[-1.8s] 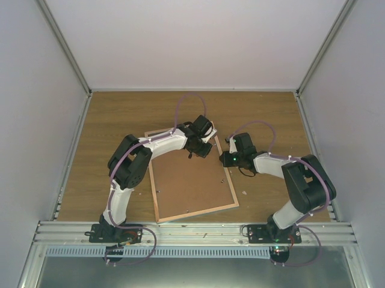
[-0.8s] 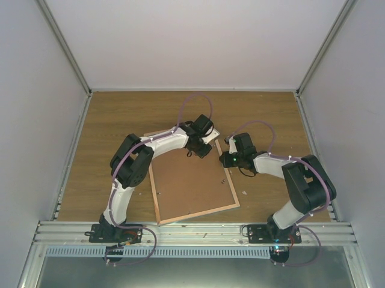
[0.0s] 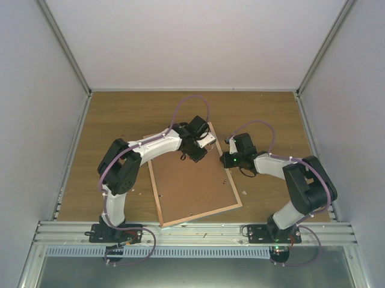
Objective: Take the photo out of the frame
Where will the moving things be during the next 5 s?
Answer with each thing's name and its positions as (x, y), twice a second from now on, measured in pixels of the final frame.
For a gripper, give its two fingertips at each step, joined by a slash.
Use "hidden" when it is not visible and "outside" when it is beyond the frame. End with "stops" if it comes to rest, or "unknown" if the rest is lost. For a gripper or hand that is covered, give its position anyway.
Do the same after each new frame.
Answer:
wooden picture frame: (189, 170) (200, 166) (208, 163) (206, 163) (202, 162) (183, 153) (176, 149) (176, 149) (176, 149) (178, 151) (179, 156)
small screwdriver: (201, 150) (189, 155) (181, 158) (181, 160) (180, 161) (175, 157) (170, 153) (174, 155) (178, 158) (188, 163) (199, 169)
robot's left gripper: (200, 155)/(202, 156) (188, 156)/(191, 158) (179, 162)/(182, 163) (179, 165)/(181, 166) (179, 166)/(181, 166) (174, 161)/(177, 162) (168, 156)/(171, 157) (173, 159)/(175, 160) (176, 161)/(179, 162) (186, 167)/(189, 168) (199, 172)/(201, 173)
robot's right gripper: (221, 159)/(224, 158) (231, 161)/(235, 161) (241, 168)/(246, 170) (236, 171)/(246, 177) (221, 184)/(234, 188) (186, 186)/(200, 185) (199, 159)/(214, 156) (217, 136)/(230, 133) (218, 137)/(225, 135) (227, 148)/(231, 148) (229, 168)/(232, 168)

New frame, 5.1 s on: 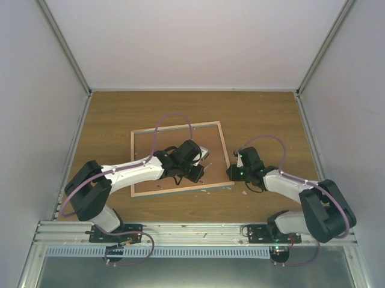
wooden picture frame: (179, 157) (179, 158) (179, 158) (178, 158) (178, 158) (177, 158) (177, 158) (175, 159) (172, 165) stops
small screwdriver: (202, 170) (208, 169) (214, 166) (217, 165) (217, 164) (216, 165) (216, 165) (214, 165) (210, 166) (209, 166) (212, 167)
robot's left gripper: (201, 173)/(203, 174) (207, 171)/(209, 173) (212, 171)/(214, 172) (215, 169)/(216, 171) (214, 168)/(216, 169) (214, 168)/(217, 169) (215, 168)/(218, 168) (215, 167)/(217, 167) (210, 168)/(213, 169) stops
robot's right gripper: (227, 172)/(232, 172) (226, 170)/(233, 170) (226, 167)/(230, 167) (226, 167)/(229, 167) (226, 167)/(229, 167) (225, 166)/(229, 166) (225, 166)/(228, 166) (225, 166)/(228, 166) (222, 168)/(225, 168) stops

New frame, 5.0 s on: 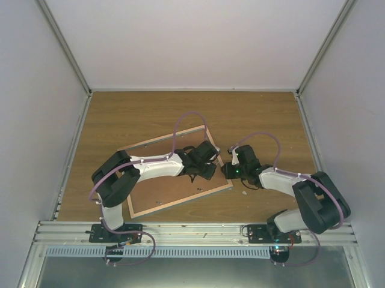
wooden picture frame: (171, 168) (171, 168) (171, 168) (171, 168) (171, 168) (172, 167) (188, 154) (203, 146) (196, 147) (178, 146) (175, 146)
small screwdriver: (212, 167) (210, 169) (211, 169) (212, 168) (208, 167) (202, 163) (185, 161) (177, 160) (175, 160) (174, 162) (172, 161)
robot's left gripper: (210, 170)/(212, 171) (209, 170)/(211, 171) (208, 172)/(210, 174) (209, 171)/(211, 172) (204, 169)/(206, 169) (201, 164)/(203, 165) (183, 163)/(185, 164) (176, 163)/(179, 163) (175, 164)/(177, 164) (173, 165)/(176, 166) (171, 165)/(173, 165)
robot's right gripper: (222, 169)/(225, 169) (222, 169)/(225, 169) (222, 169)/(225, 169) (221, 169)/(224, 168) (221, 168)/(224, 168) (222, 168)/(225, 168) (236, 166)/(239, 166) (242, 171)/(247, 173) (228, 181)/(236, 183) (199, 191)/(208, 190) (194, 171)/(204, 168)

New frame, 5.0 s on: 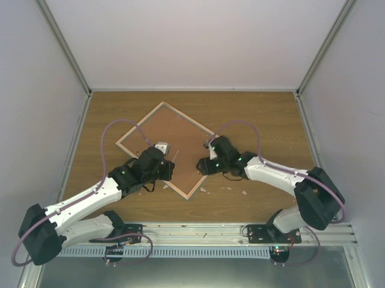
wooden picture frame: (175, 146) (175, 146) (175, 146) (175, 146) (182, 152) stops
small screwdriver: (172, 161) (175, 164) (178, 165) (184, 168) (196, 172) (207, 172) (212, 170) stops
robot's left gripper: (171, 165)/(173, 165) (174, 167)/(176, 167) (177, 168)/(180, 168) (183, 171)/(185, 172) (195, 174)/(197, 175) (206, 175)/(208, 176) (210, 173)/(212, 174) (212, 172)/(214, 173) (210, 170)/(213, 171) stops
robot's right gripper: (197, 166)/(208, 164) (214, 139)/(225, 136) (212, 138)/(220, 135) (217, 144)/(220, 143) (224, 163)/(227, 162) (224, 168)/(230, 167) (223, 168)/(228, 168) stops

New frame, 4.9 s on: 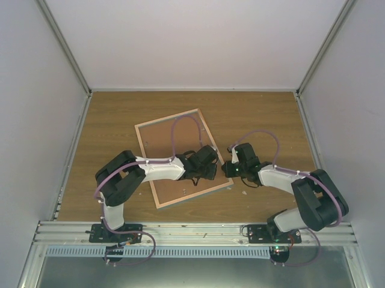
wooden picture frame: (180, 154) (176, 156) (173, 158) (173, 159) (173, 159) (173, 159) (172, 158) (172, 157) (175, 157) (184, 161) (184, 162)
small screwdriver: (213, 168) (209, 168) (206, 167) (204, 167) (203, 166) (205, 165) (205, 166) (206, 167) (196, 164) (182, 161) (179, 160)
robot's left gripper: (210, 169)/(213, 170) (208, 168)/(210, 169) (205, 169)/(207, 170) (204, 168)/(206, 169) (198, 168)/(201, 169) (201, 167)/(203, 168) (202, 168)/(204, 170) (203, 171)/(204, 173) (192, 165)/(194, 167) (181, 163)/(183, 164) (177, 162)/(180, 163)
robot's right gripper: (222, 168)/(226, 167) (220, 167)/(223, 167) (217, 167)/(220, 167) (217, 169)/(220, 168) (217, 169)/(220, 168) (217, 168)/(220, 168) (216, 167)/(219, 167) (216, 167)/(219, 166) (219, 167)/(222, 167) (226, 178)/(230, 178) (218, 154)/(226, 154)

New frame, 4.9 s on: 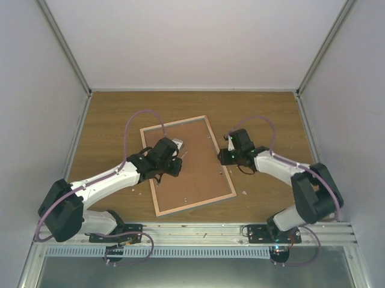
wooden picture frame: (184, 162) (184, 162) (185, 166) (186, 170) (186, 171) (186, 171) (186, 171) (191, 169) (202, 166) (204, 166) (187, 166)
small screwdriver: (179, 160) (180, 160) (189, 155) (198, 149) (200, 148) (201, 148) (201, 149) (192, 147) (183, 151) (181, 152) (177, 153)
robot's left gripper: (178, 162)/(180, 163) (179, 162)/(181, 162) (187, 157)/(190, 158) (195, 152)/(197, 153) (198, 150)/(200, 151) (199, 150)/(201, 152) (199, 152)/(200, 154) (191, 149)/(193, 150) (180, 154)/(183, 155) (180, 154)/(182, 155) (176, 156)/(179, 157)
robot's right gripper: (218, 156)/(226, 156) (213, 147)/(219, 146) (215, 149)/(218, 149) (215, 152)/(218, 152) (214, 152)/(217, 152) (214, 152)/(217, 152) (214, 152)/(217, 152) (221, 153)/(224, 153) (240, 159)/(242, 159) (234, 171)/(244, 173) (211, 187)/(222, 187)

